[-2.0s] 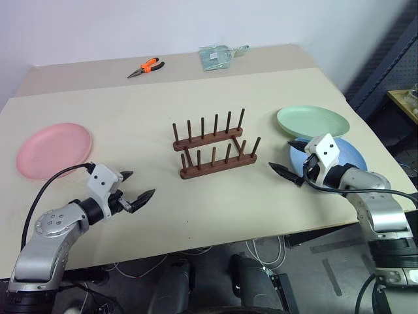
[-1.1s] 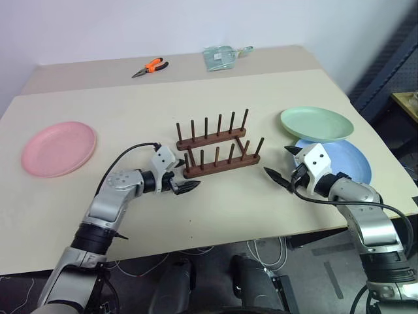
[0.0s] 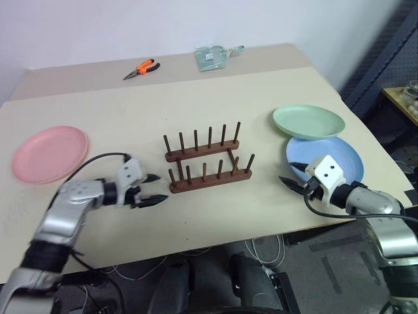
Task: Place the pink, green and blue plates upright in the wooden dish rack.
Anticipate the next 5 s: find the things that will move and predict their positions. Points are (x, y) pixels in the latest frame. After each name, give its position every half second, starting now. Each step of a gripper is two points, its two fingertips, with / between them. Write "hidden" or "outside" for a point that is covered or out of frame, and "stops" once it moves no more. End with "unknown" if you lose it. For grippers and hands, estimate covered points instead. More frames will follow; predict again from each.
wooden dish rack: (208, 160) (219, 159) (211, 139) stops
pink plate: (50, 154) (66, 147) (61, 152) (58, 152) (59, 150) (122, 94) (199, 70) (220, 75) (233, 83) (246, 90) (248, 106)
green plate: (309, 122) (321, 126) (313, 126) (313, 126) (313, 126) (313, 126) (313, 125) (314, 124) (314, 124) stops
blue plate: (325, 162) (336, 167) (329, 166) (329, 166) (329, 166) (329, 166) (329, 164) (329, 164) (329, 164) (330, 164) (332, 165)
left gripper: (161, 177)/(168, 196) (194, 196)/(196, 198) (185, 167)/(188, 169) (50, 141)/(76, 133) (54, 158)/(57, 162) (100, 113)/(104, 118) (165, 89)/(168, 95) (184, 104)/(189, 112) (192, 126)/(201, 139) (200, 149)/(213, 167) (205, 155)/(219, 174)
right gripper: (289, 163)/(278, 177) (245, 187)/(244, 190) (244, 160)/(242, 162) (234, 152)/(222, 182) (231, 152)/(218, 181) (232, 109)/(218, 146) (221, 101)/(220, 120) (225, 106)/(226, 109) (236, 106)/(235, 108) (248, 106)/(243, 107) (275, 102)/(258, 118)

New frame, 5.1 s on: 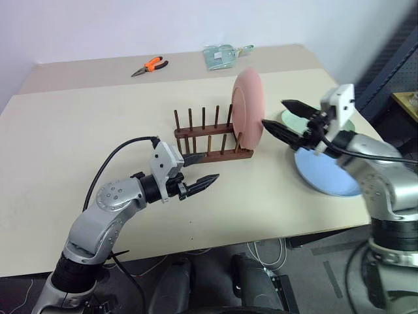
green plate: (318, 123) (313, 120) (331, 61) (284, 38) (219, 75) (218, 102) (216, 114) (216, 114) (214, 114) stops
blue plate: (333, 166) (329, 163) (329, 163) (330, 164) (330, 164) (331, 164) (332, 164) (333, 158) (311, 116) (201, 49) (183, 93)
left gripper: (206, 155)/(219, 175) (210, 156)/(223, 175) (204, 158)/(219, 176) (187, 157)/(201, 174) (173, 159)/(187, 175) (175, 159)/(190, 175) (182, 159)/(195, 176) (199, 162)/(210, 181) (191, 165)/(203, 182) (149, 160)/(164, 173) (144, 163)/(160, 175)
right gripper: (281, 101)/(261, 120) (326, 133)/(324, 138) (328, 97)/(320, 100) (282, 77)/(273, 79) (222, 100)/(217, 102) (231, 114)/(225, 121) (271, 105)/(258, 128) (308, 166)/(295, 178) (295, 114)/(290, 118) (214, 21)/(207, 21) (184, 68)/(178, 69)

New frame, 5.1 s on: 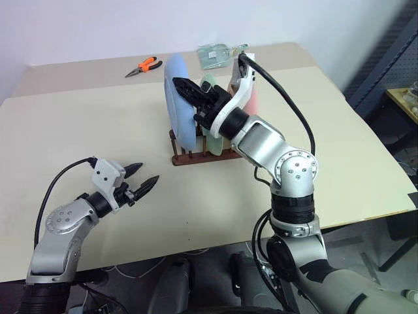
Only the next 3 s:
blue plate: (180, 102) (191, 112) (198, 118) (195, 118) (189, 118) (179, 118) (177, 118)
left gripper: (143, 164)/(159, 175) (151, 164)/(167, 177) (158, 166)/(174, 179) (167, 170)/(182, 184) (172, 172)/(187, 186) (167, 172)/(181, 186) (156, 173)/(171, 186)
right gripper: (178, 78)/(172, 78) (219, 53)/(205, 67) (240, 60)/(224, 80) (214, 123)/(208, 131) (199, 142)/(198, 145) (213, 146)/(212, 149) (247, 160)/(246, 163)

